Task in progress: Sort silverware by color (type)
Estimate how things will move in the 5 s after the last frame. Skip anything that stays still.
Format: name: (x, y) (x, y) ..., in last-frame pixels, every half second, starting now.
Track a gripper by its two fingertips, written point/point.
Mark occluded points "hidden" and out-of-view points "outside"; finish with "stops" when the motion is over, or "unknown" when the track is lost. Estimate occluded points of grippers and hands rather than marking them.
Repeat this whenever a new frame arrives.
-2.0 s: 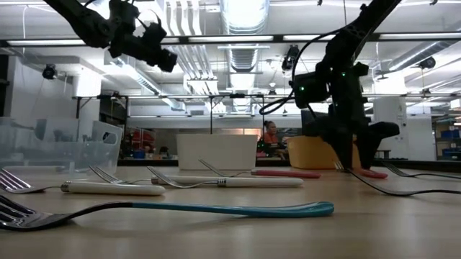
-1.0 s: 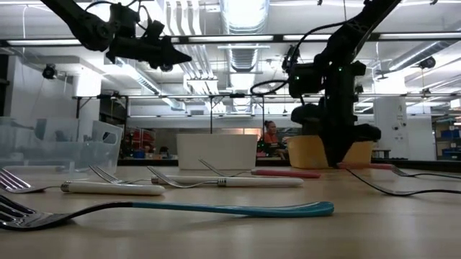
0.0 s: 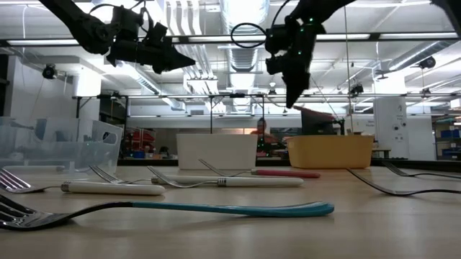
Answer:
red-handled fork: (301, 109) (308, 114) (326, 129) hidden hidden hidden hidden hidden hidden hidden hidden
robot's left gripper: (194, 63)/(194, 63) (194, 67)/(194, 67) (194, 64)/(194, 64) (194, 64)/(194, 64) (194, 64)/(194, 64) (194, 66)/(194, 66) (194, 68)/(194, 68) (196, 67)/(196, 67) (214, 46)/(214, 46) (209, 28)/(209, 28) (164, 84)/(164, 84)
robot's right gripper: (289, 108)/(289, 108) (301, 114)/(301, 114) (319, 131)/(318, 131) (314, 137)/(314, 137) (314, 142)/(314, 142) (313, 146)/(312, 146) (311, 146)/(310, 146) (306, 135)/(305, 135) (296, 114)/(296, 114) (286, 106)/(286, 106) (273, 94)/(273, 94)

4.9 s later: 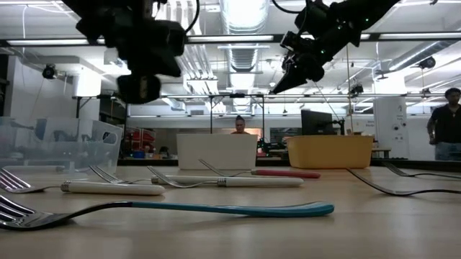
robot's left gripper: (175, 76)/(175, 76) (142, 93)/(142, 93) (110, 109)/(110, 109) (28, 131)/(28, 131) outside (43, 123)/(43, 123) (98, 106)/(98, 106) (105, 82)/(105, 82) (118, 5)/(118, 5) (103, 10)/(103, 10) (104, 8)/(104, 8)
robot's right gripper: (273, 92)/(273, 92) (273, 106)/(273, 106) (273, 108)/(273, 108) (273, 108)/(273, 108) (271, 103)/(271, 104) (265, 79)/(265, 80) (279, 70)/(279, 70) (289, 64)/(289, 64) (275, 59)/(275, 59) (256, 37)/(256, 37) (243, 45)/(244, 46)

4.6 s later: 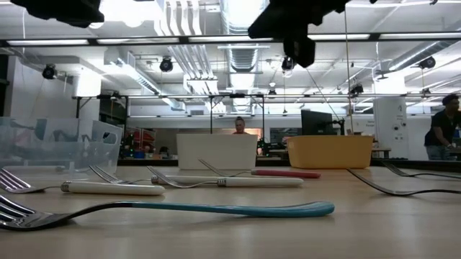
robot's left gripper: (102, 18)/(102, 18) (104, 6)/(104, 6) (106, 1)/(106, 1) (109, 3)/(109, 3) outside outside outside stops
robot's right gripper: (249, 33)/(249, 34) (243, 46)/(243, 46) (258, 91)/(258, 92) (354, 117)/(354, 117) (404, 134)/(404, 134) (403, 133)/(403, 133) (401, 135)/(406, 135) (397, 138)/(411, 137) (409, 171)/(428, 170) (412, 179)/(431, 178) (408, 179)/(419, 179)

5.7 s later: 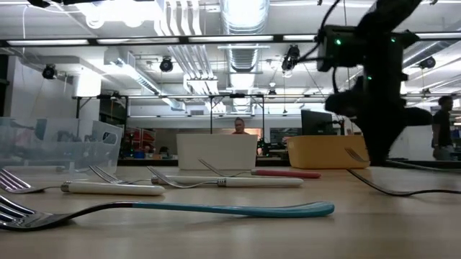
dark teal-handled fork: (398, 163) (326, 122) (270, 92) (258, 69) (263, 76) (268, 84) (270, 95) (271, 106) (240, 105) (216, 114) hidden
robot's left gripper: outside outside outside outside (153, 24)/(153, 24) (155, 30)/(155, 30) (151, 40)/(151, 40) (149, 36)/(149, 36) (150, 38)/(150, 38) (151, 43)/(151, 43) (151, 48)/(151, 48)
robot's right gripper: (375, 161)/(376, 161) (304, 114)/(304, 114) (258, 82)/(258, 82) (256, 57)/(256, 57) (254, 52)/(254, 52) (261, 73)/(261, 73) (275, 94)/(275, 94) (264, 102)/(264, 102) (227, 99)/(227, 99) (205, 99)/(205, 99) (212, 140)/(212, 140)

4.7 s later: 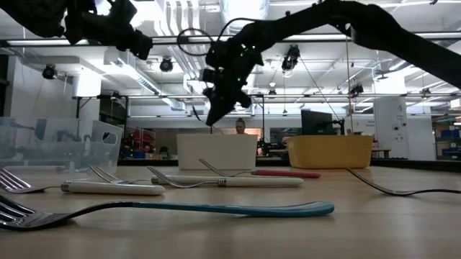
red-handled fork: (261, 172) (261, 172) (261, 172) (261, 172) (261, 172) (261, 172) (261, 172) (261, 172) (259, 171) (262, 172) (272, 154)
robot's left gripper: (151, 46)/(151, 46) (151, 48)/(151, 48) (152, 48)/(152, 48) (165, 51)/(165, 51) (172, 29)/(172, 29) (173, 27)/(173, 27) (175, 32)/(175, 32) (175, 32)/(175, 32) (175, 28)/(175, 28) (175, 20)/(175, 20) (175, 18)/(175, 18)
robot's right gripper: (210, 124)/(210, 124) (212, 146)/(211, 145) (217, 120)/(216, 121) (232, 85)/(231, 88) (232, 97)/(232, 100) (252, 149)/(252, 149) (257, 162)/(257, 162) (256, 174)/(257, 174) (252, 195)/(252, 193) (247, 181)/(248, 181) (261, 117)/(261, 117)

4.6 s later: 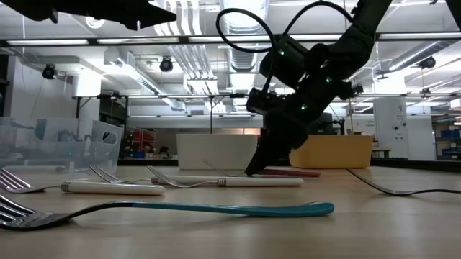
red-handled fork: (263, 172) (274, 149) (286, 127) (297, 104) (310, 115) (323, 126) (333, 136) (333, 136) hidden hidden hidden
robot's left gripper: (175, 18)/(175, 18) (175, 18)/(175, 18) (175, 18)/(175, 18) (175, 19)/(175, 19) (175, 20)/(175, 20) (175, 21)/(175, 21) (175, 21)/(175, 21) (175, 21)/(175, 21) (175, 21)/(175, 21) (174, 33)/(174, 33) (169, 54)/(169, 54)
robot's right gripper: (249, 173)/(249, 173) (265, 106)/(265, 106) (274, 98)/(274, 98) (287, 110)/(287, 110) (307, 122)/(307, 122) (315, 133)/(315, 133) (317, 141)/(318, 141) (318, 142)/(318, 142) (319, 143)/(320, 142) (316, 133)/(317, 133) (300, 96)/(300, 97)

